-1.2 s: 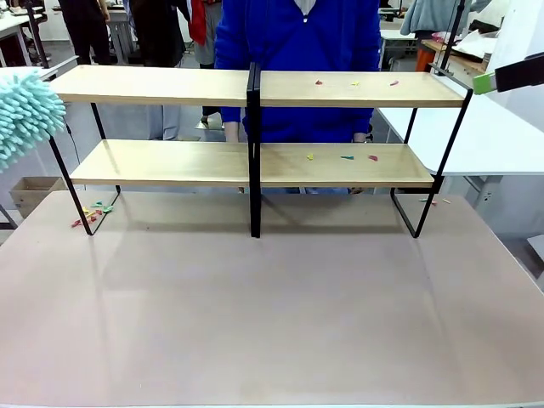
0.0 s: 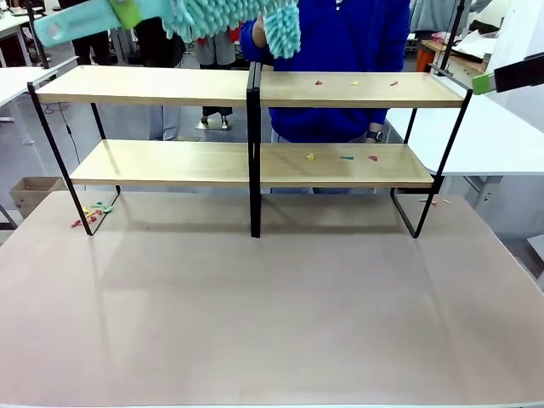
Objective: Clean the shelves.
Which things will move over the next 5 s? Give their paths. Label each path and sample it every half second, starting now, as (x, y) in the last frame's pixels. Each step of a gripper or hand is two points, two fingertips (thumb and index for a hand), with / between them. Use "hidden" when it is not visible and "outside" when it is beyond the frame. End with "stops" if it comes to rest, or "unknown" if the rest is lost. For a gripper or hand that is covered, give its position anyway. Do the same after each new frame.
teal fluffy duster with flat handle: (166, 15) (139, 41) (113, 67) (87, 93) (61, 119) (55, 124) (58, 132) (63, 147) (65, 155) stops
teal fluffy duster: (280, 27) (305, 34) (330, 41) (355, 48) (380, 56) (405, 57) (411, 55) (394, 41) (347, 110) hidden hidden
small red scrap: (319, 82) hidden hidden hidden hidden hidden (411, 219) stops
small yellow scrap: (354, 83) hidden hidden hidden hidden hidden (412, 224) stops
thin pink scrap: (394, 83) hidden hidden hidden hidden hidden (410, 222) stops
hand on the left: (267, 24)/(269, 33) (289, 25)/(290, 35) (311, 27)/(312, 38) (334, 29)/(333, 40) (356, 30)/(354, 42) (373, 31)/(372, 43) (374, 31)/(373, 43) (346, 37)/(349, 46) (303, 94)/(306, 103) (275, 144)/(274, 153) (255, 168)/(252, 177)
robot's left gripper: (132, 23)/(126, 22) outside outside outside outside outside outside outside stops

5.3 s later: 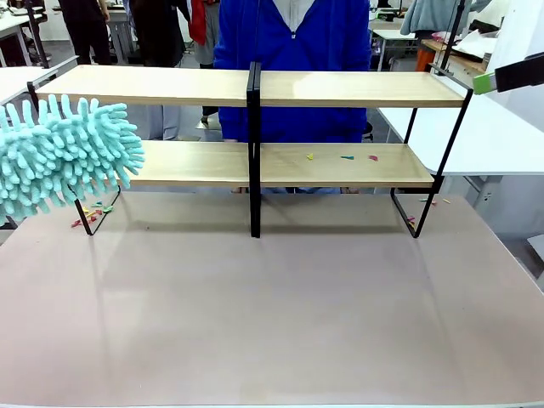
teal fluffy duster with flat handle: (65, 155) (65, 155) (65, 155) (65, 155) (65, 155) (65, 154) (65, 152) (74, 165) (116, 193) (160, 220) (203, 222)
hand on the left: (243, 183)/(239, 191) (246, 173)/(242, 182) (249, 163)/(245, 173) (254, 164)/(251, 173) stops
hand on the right: (343, 183)/(347, 192) (346, 176)/(349, 187) (348, 170)/(351, 181) (354, 170)/(357, 181) outside outside outside outside outside outside outside
robot's left gripper: outside outside outside outside outside outside outside outside outside (75, 260)/(71, 258) (170, 272)/(164, 271)
robot's right gripper: (523, 77)/(478, 87) (523, 77)/(478, 87) (523, 77)/(478, 87) (520, 81)/(476, 91) (511, 96)/(469, 108) stops

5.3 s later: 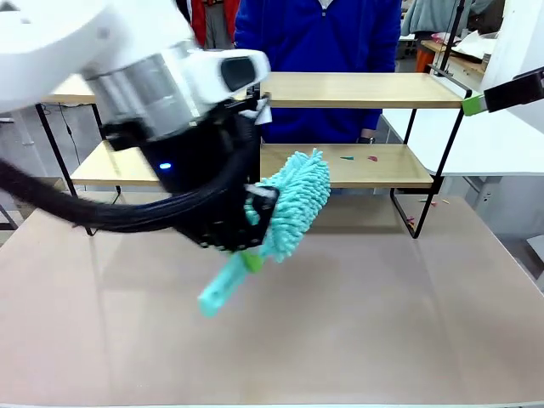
teal fluffy duster with flat handle: (274, 224) (285, 220) (296, 202) (305, 180) (306, 160) (320, 156) (345, 157) (383, 161) (418, 165) stops
robot's left gripper: (259, 266)/(250, 266) (275, 258)/(267, 259) (302, 242)/(294, 244) (318, 229)/(309, 231) (324, 203)/(317, 205) (338, 197)/(331, 198) (360, 199)/(353, 200) (411, 193)/(403, 195) (465, 191)/(457, 195) (498, 159)/(489, 164) (476, 161)/(467, 165)

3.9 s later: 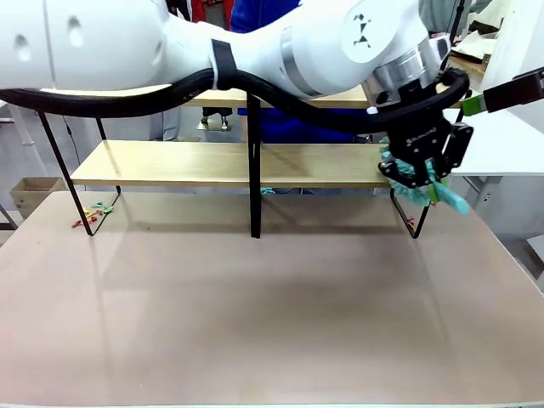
robot's left gripper: (453, 196)/(446, 199) (500, 160)/(492, 164) (479, 161)/(470, 165) (444, 162)/(436, 166) (427, 168)/(418, 172) (427, 168)/(418, 172) (425, 170)/(417, 174) (426, 171)/(418, 175) (424, 171)/(415, 175) (360, 160)/(352, 163) (302, 157)/(295, 159)
robot's right gripper: (511, 97)/(469, 109) (512, 96)/(469, 108) (509, 97)/(467, 109) (480, 103)/(441, 116) (472, 105)/(432, 118) (472, 105)/(432, 118) (466, 106)/(427, 121) (459, 109)/(421, 124) stops

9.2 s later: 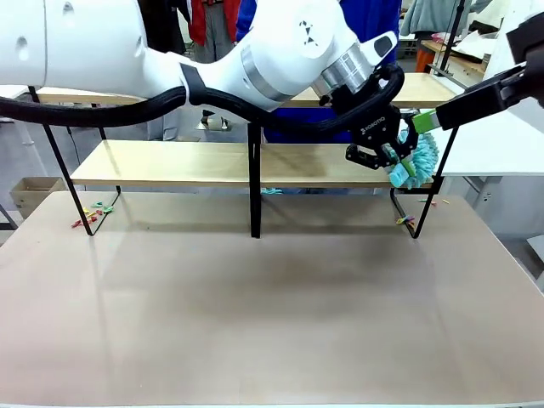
teal fluffy duster with flat handle: (413, 156) (394, 156) (375, 156) (356, 156) (299, 160) (284, 160) (268, 160) (252, 160) (237, 160) (211, 133) hidden
robot's left gripper: (419, 171)/(413, 175) (425, 154)/(419, 158) (408, 169)/(402, 172) (350, 174)/(343, 176) (261, 197)/(254, 199) (200, 208)/(195, 210) (200, 208)/(195, 210) (190, 209)/(184, 211) (190, 215)/(184, 217) (110, 168)/(108, 169) outside
robot's right gripper: (458, 109)/(420, 124) (518, 100)/(476, 110) (513, 100)/(471, 111) stops

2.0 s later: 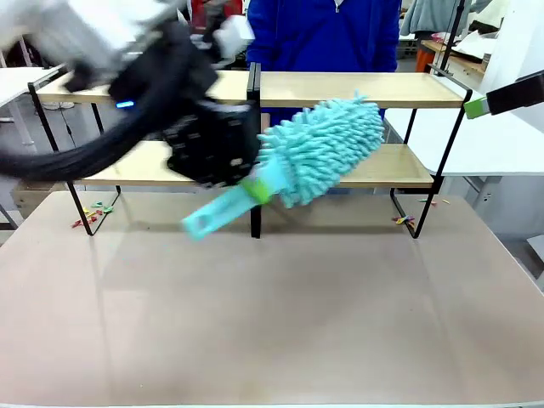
teal fluffy duster with flat handle: (299, 160) (284, 160) (268, 160) (252, 160) (237, 160) (211, 133) hidden hidden hidden hidden hidden
robot's left gripper: (261, 197)/(254, 199) (200, 208)/(195, 210) (200, 208)/(195, 210) (190, 209)/(184, 211) (190, 215)/(184, 217) (110, 168)/(108, 169) outside outside outside outside outside
robot's right gripper: (513, 100)/(471, 111) (512, 100)/(471, 111) (512, 100)/(471, 111) (512, 100)/(471, 111) (512, 100)/(470, 112) (512, 100)/(470, 112) (512, 100)/(470, 112) (512, 100)/(470, 112) (512, 100)/(470, 112) (512, 100)/(470, 112) (491, 120)/(455, 128)

